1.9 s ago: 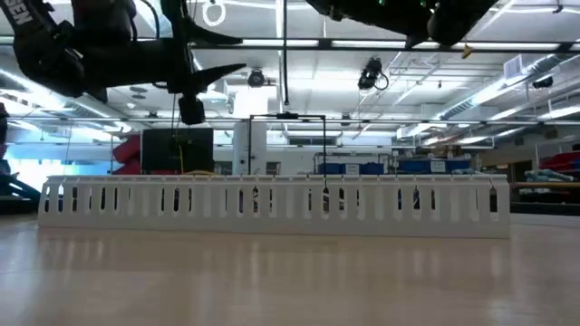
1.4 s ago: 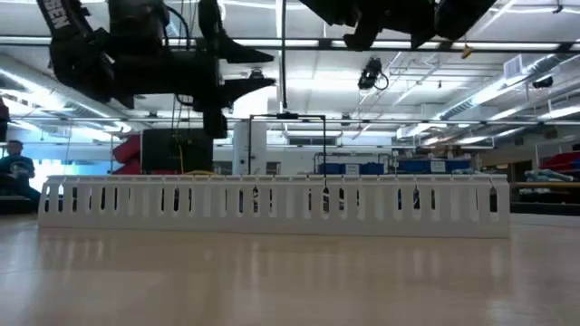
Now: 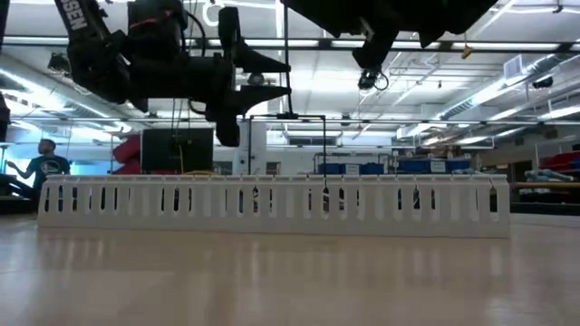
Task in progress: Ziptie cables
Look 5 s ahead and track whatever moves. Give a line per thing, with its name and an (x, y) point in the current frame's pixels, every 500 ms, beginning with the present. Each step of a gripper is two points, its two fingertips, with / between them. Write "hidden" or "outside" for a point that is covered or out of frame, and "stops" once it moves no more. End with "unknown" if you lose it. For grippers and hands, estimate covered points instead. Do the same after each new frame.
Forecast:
black zip tie: (287, 49) (288, 49) (288, 49) (285, 39) (282, 28) (279, 18) (278, 18) (276, 23) (275, 45) (274, 68) (266, 68)
left gripper: (291, 68)/(292, 91) (293, 69)/(293, 91) (295, 70)/(295, 92) (290, 54)/(291, 71) (284, 34)/(285, 44) (279, 17)/(281, 22) (279, 14)/(280, 19) (277, 12)/(278, 16) (272, 13)/(273, 17) (266, 15)/(267, 18) (253, 5)/(253, 9)
right gripper: (280, 0)/(281, 1) (282, 0)/(283, 0) (283, 0)/(284, 0) (281, 3)/(282, 4) (277, 6)/(278, 9) (275, 11)/(276, 16) (278, 23)/(279, 28) (281, 31)/(281, 37) (281, 29)/(281, 34) (280, 26)/(280, 31) (274, 8)/(275, 10)

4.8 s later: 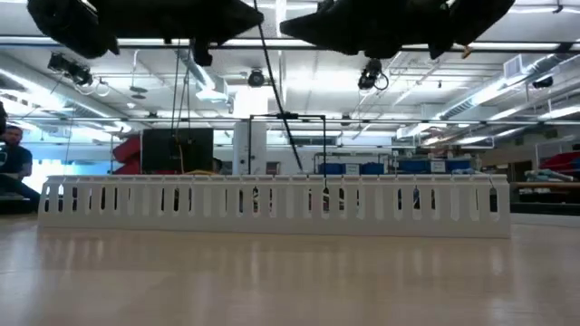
black zip tie: (274, 81) (260, 51) (256, 24) (253, 14) (251, 15) (254, 5) (257, 10) (256, 11) (257, 11) (263, 21) (272, 38)
left gripper: (263, 15)/(264, 19) (245, 0)/(245, 2) (242, 0)/(243, 0) (247, 4)/(248, 6) (250, 8)/(250, 12) (249, 7)/(250, 11) (250, 10)/(251, 14) (251, 11)/(252, 14) (248, 4)/(249, 6) (255, 10)/(256, 11) (270, 26)/(270, 30)
right gripper: (280, 24)/(280, 30) (267, 0)/(268, 0) (259, 0)/(260, 1) (257, 0)/(258, 4) (261, 4)/(261, 9) (266, 10)/(266, 15) (266, 10)/(267, 15) (263, 4)/(264, 10) (263, 0)/(264, 3) (267, 8)/(268, 10) (273, 23)/(273, 27)

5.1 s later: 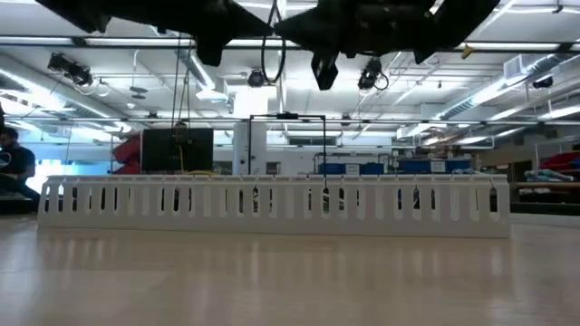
black zip tie: (274, 42) (274, 42) (274, 42) (274, 40) (275, 34) (275, 22) (275, 17) (279, 31) (281, 46) (279, 56) (278, 62)
left gripper: (273, 29)/(273, 34) (272, 31)/(272, 35) (271, 33)/(271, 37) (273, 30)/(272, 34) (274, 23)/(273, 28) (273, 16)/(272, 22) (273, 12)/(272, 18) (281, 28)/(280, 35) (283, 46)/(283, 52) (280, 54)/(279, 61) (278, 59)/(277, 64)
right gripper: (274, 25)/(274, 31) (275, 25)/(275, 30) (277, 25)/(277, 30) (277, 21)/(277, 27) (278, 14)/(278, 20) (278, 5)/(279, 8) (278, 0)/(278, 3) (278, 3)/(278, 10) (279, 14)/(279, 20) (277, 27)/(278, 34) (277, 38)/(277, 44)

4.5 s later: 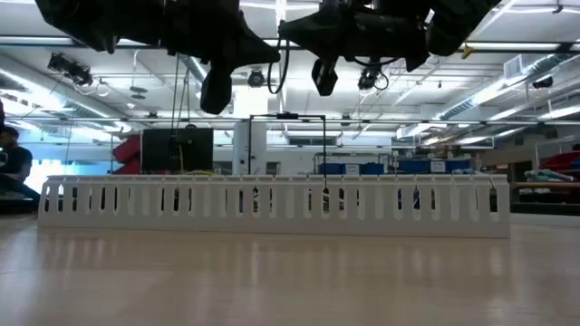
black zip tie: (279, 56) (278, 62) (278, 64) (280, 68) (281, 71) (282, 76) (282, 83) (284, 80) (289, 82) (292, 87) (294, 90)
left gripper: (280, 54)/(279, 61) (278, 59)/(277, 64) (280, 62)/(279, 67) (281, 65)/(280, 70) (282, 69)/(281, 73) (283, 72)/(282, 76) (283, 74)/(281, 79) (281, 77)/(278, 81) (284, 83)/(281, 88) (291, 90)/(289, 95) (296, 92)/(293, 97)
right gripper: (277, 27)/(278, 34) (277, 38)/(277, 44) (278, 35)/(278, 43) (279, 40)/(280, 47) (280, 44)/(281, 52) (281, 45)/(281, 55) (283, 40)/(280, 58) (295, 45)/(287, 75) (299, 58)/(291, 90) (305, 51)/(294, 81) (306, 42)/(295, 68)

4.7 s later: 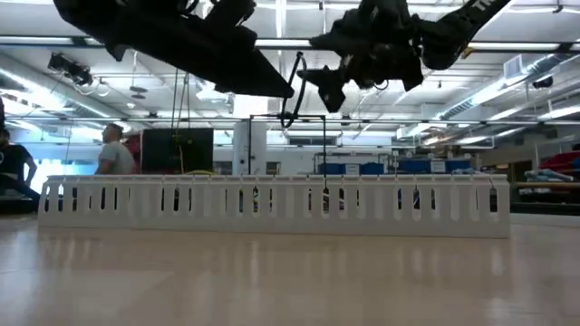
black zip tie: (293, 89) (295, 91) (298, 93) (296, 100) (295, 110) (297, 120) (291, 112) (286, 103) (287, 106) stops
left gripper: (295, 91)/(292, 97) (297, 92)/(294, 98) (299, 93)/(296, 99) (300, 93)/(297, 99) (303, 91)/(301, 96) (304, 82)/(302, 88) (305, 69)/(304, 75) (298, 73)/(295, 81) stops
right gripper: (309, 41)/(296, 72) (303, 44)/(295, 66) (297, 47)/(293, 59) (295, 52)/(293, 59) (292, 66)/(293, 72) (295, 81)/(295, 88) (292, 67)/(293, 73) (287, 59)/(288, 65) stops

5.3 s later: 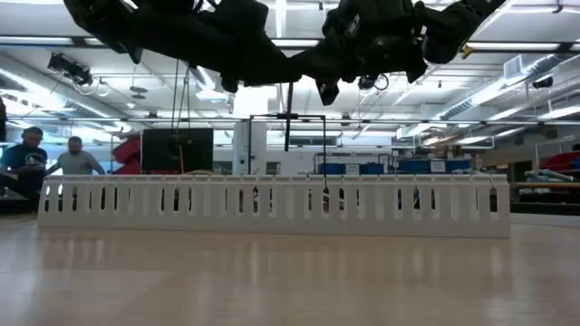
right gripper: (286, 59)/(287, 65) (285, 56)/(286, 62) (284, 50)/(285, 56) (283, 46)/(284, 52) (285, 47)/(285, 54) (291, 64)/(292, 71) (289, 64)/(290, 71) (287, 63)/(288, 70) (285, 64)/(286, 70) (284, 62)/(285, 68) (282, 56)/(283, 62)

